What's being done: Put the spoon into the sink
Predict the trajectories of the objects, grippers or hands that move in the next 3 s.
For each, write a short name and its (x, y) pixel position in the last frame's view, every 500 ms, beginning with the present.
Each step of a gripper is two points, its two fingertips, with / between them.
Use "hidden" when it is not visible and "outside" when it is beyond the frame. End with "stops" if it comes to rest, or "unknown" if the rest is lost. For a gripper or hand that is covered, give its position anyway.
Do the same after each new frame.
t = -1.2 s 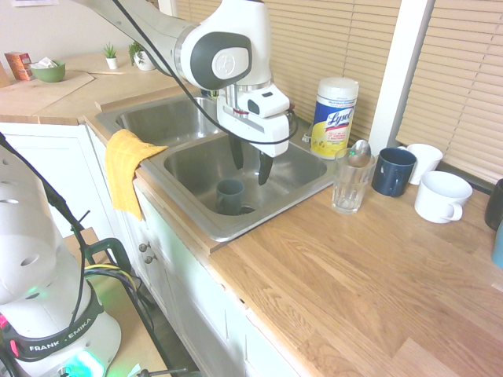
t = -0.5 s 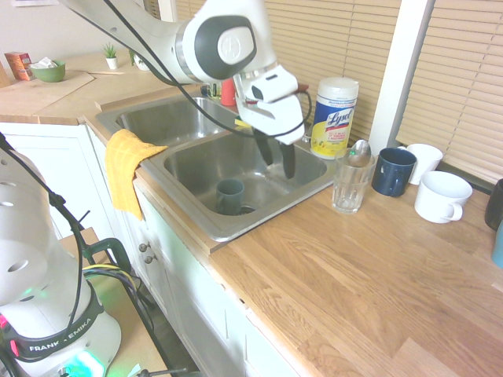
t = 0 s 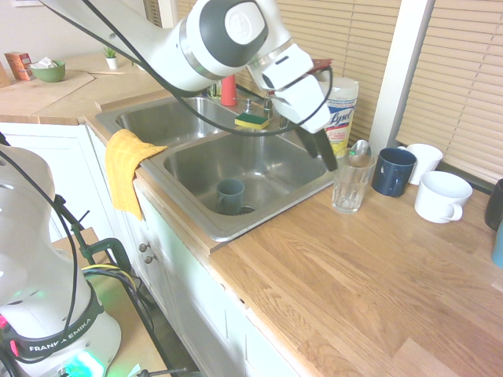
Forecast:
metal spoon: (354, 174) (354, 174) (354, 174) (355, 168) (355, 159) (355, 150) (324, 113)
robot gripper: (314, 157)/(332, 170) (338, 154)/(357, 167) (351, 155)/(368, 166) (357, 151)/(371, 161) (363, 143)/(374, 151) (368, 135)/(377, 141) (335, 97)/(343, 102)

